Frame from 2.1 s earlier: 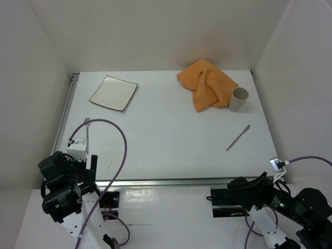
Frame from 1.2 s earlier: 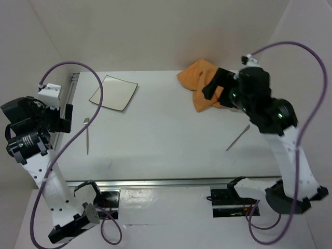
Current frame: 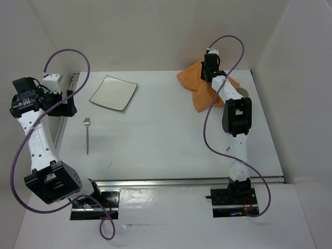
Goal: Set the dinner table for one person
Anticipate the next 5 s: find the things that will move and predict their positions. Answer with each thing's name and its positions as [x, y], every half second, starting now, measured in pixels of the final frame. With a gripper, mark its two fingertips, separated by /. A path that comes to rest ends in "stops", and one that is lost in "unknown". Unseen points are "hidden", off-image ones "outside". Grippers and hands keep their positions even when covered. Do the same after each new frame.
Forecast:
orange cloth: [208, 85] [177, 91] [163, 139] [167, 155] [167, 155] [167, 155] [166, 155] [167, 148] [170, 127] [168, 134] [165, 138]
robot's left gripper: [57, 109]/[76, 110] [72, 105]/[90, 109] [98, 108]/[111, 114] [119, 127]/[129, 133] [124, 139]/[134, 145] [127, 139]/[135, 144] [129, 143]/[136, 146] [130, 142]/[130, 142] [113, 101]/[113, 101] [101, 105]/[101, 105] [113, 110]/[113, 110]
robot's right gripper: [205, 75]/[205, 75] [180, 70]/[183, 70] [153, 129]/[165, 127] [168, 107]/[185, 108] [187, 124]/[199, 129] [192, 126]/[204, 132] [190, 128]/[196, 131] [196, 127]/[196, 127] [216, 90]/[216, 90] [226, 95]/[226, 95] [215, 106]/[215, 106]

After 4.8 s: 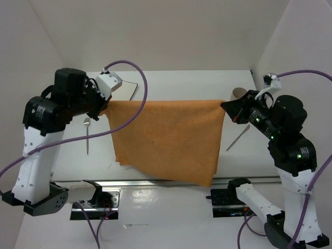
orange cloth: [166, 139] [163, 137] [165, 134] [166, 132] [166, 132] [168, 132] stops
robot's left gripper: [105, 105]/[105, 105] [122, 107]/[122, 107] [127, 100]/[131, 104] [114, 94]/[126, 102] [105, 119]/[118, 125] [101, 117]/[114, 121] [99, 110]/[108, 105] [87, 104]/[95, 97] [89, 100]/[95, 94] [93, 102]/[98, 97] [99, 100]/[99, 100]
robot's right gripper: [223, 101]/[223, 101] [209, 107]/[209, 107] [205, 98]/[206, 99] [203, 101]/[213, 103] [205, 132]/[209, 133] [206, 129]/[213, 132] [204, 114]/[214, 118] [197, 106]/[207, 109] [193, 100]/[203, 102] [194, 97]/[204, 99] [195, 90]/[206, 92]

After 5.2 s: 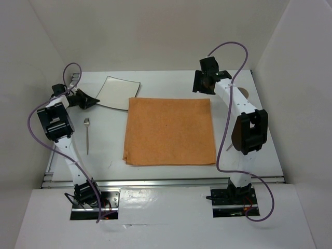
square white plate: [117, 93] [116, 92] [115, 88] [128, 96] [148, 111] [165, 129] [169, 138] [170, 134] stops
robot's left gripper: [99, 102]/[99, 102] [98, 100]/[98, 100] [97, 97]/[97, 97] [104, 92]/[104, 92] [128, 96]/[128, 96] [148, 120]/[148, 120] [154, 121]/[154, 121] [154, 118]/[154, 118] [155, 118]/[155, 118] [153, 117]/[155, 117] [150, 113]/[154, 113]
robot's right gripper: [196, 91]/[207, 93] [194, 94]/[205, 95] [194, 94]/[205, 96] [194, 95]/[205, 96] [196, 103]/[208, 104] [203, 113]/[214, 115] [203, 120]/[215, 122] [201, 121]/[212, 123] [200, 122]/[212, 124] [201, 122]/[213, 124] [206, 125]/[220, 127]

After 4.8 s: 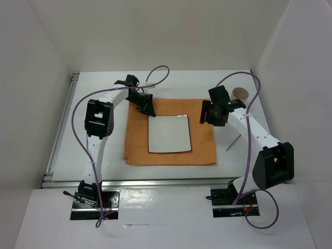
silver knife: [239, 137] [239, 137] [239, 137] [238, 138] [241, 132] [218, 127] [203, 131] [200, 136] stops
robot's left gripper: [153, 116]/[155, 116] [138, 91]/[147, 94] [106, 105]/[117, 105] [98, 109]/[108, 108] [96, 107]/[106, 107] [92, 106]/[103, 106] [86, 113]/[98, 114] [86, 113]/[98, 114] [87, 114]/[98, 114] [87, 115]/[99, 116] [88, 118]/[99, 118]
robot's right gripper: [202, 123]/[214, 125] [227, 129]/[239, 135] [233, 138]/[243, 145] [236, 140]/[236, 140] [241, 133]/[241, 133] [217, 125]/[217, 125] [201, 135]/[201, 135] [200, 142]/[200, 142] [199, 140]/[199, 140] [195, 137]/[202, 137] [190, 141]/[196, 141]

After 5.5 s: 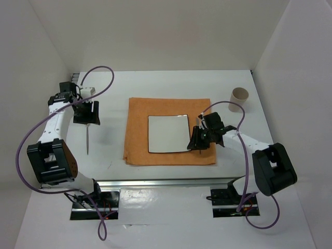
silver fork: [87, 136] [87, 136] [87, 136] [87, 136] [87, 136] [87, 136] [101, 129] [116, 121] [135, 125] [136, 135] [137, 139]
robot's left gripper: [88, 123]/[99, 123] [87, 123]/[99, 124] [87, 123]/[99, 124] [85, 124]/[97, 125] [80, 140]/[92, 141] [82, 138]/[88, 139] [86, 136]/[86, 136] [95, 117]/[95, 117] [140, 133]/[140, 133] [136, 139]/[136, 139] [136, 139]/[136, 139]
robot's right gripper: [188, 147]/[191, 148] [188, 147]/[188, 147] [188, 151]/[189, 151] [187, 149]/[195, 151] [190, 129]/[201, 132] [191, 130]/[203, 132] [192, 127]/[204, 129] [194, 124]/[206, 126] [196, 122]/[208, 125] stops

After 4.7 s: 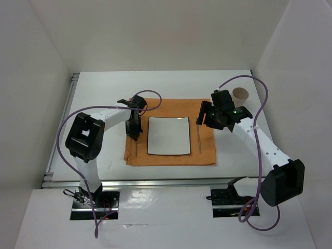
beige cup: [238, 100] [238, 100] [238, 100] [238, 100] [238, 100] [238, 100] hidden hidden [235, 99] [218, 95] [195, 99]
robot's left gripper: [136, 139]/[136, 139] [136, 139]/[136, 139] [136, 138]/[136, 138] [137, 138]/[137, 138] [136, 135]/[141, 135] [134, 125]/[144, 127] [118, 92]/[130, 93] [113, 103]/[125, 105] [111, 105]/[122, 106] stops
robot's right gripper: [197, 123]/[210, 126] [197, 123]/[209, 126] [197, 123]/[209, 126] [196, 123]/[210, 126] [197, 124]/[210, 127] [198, 120]/[212, 123] [241, 78]/[255, 86] [242, 96]/[250, 101] [243, 102]/[243, 102] [221, 92]/[221, 92] [203, 100]/[204, 100]

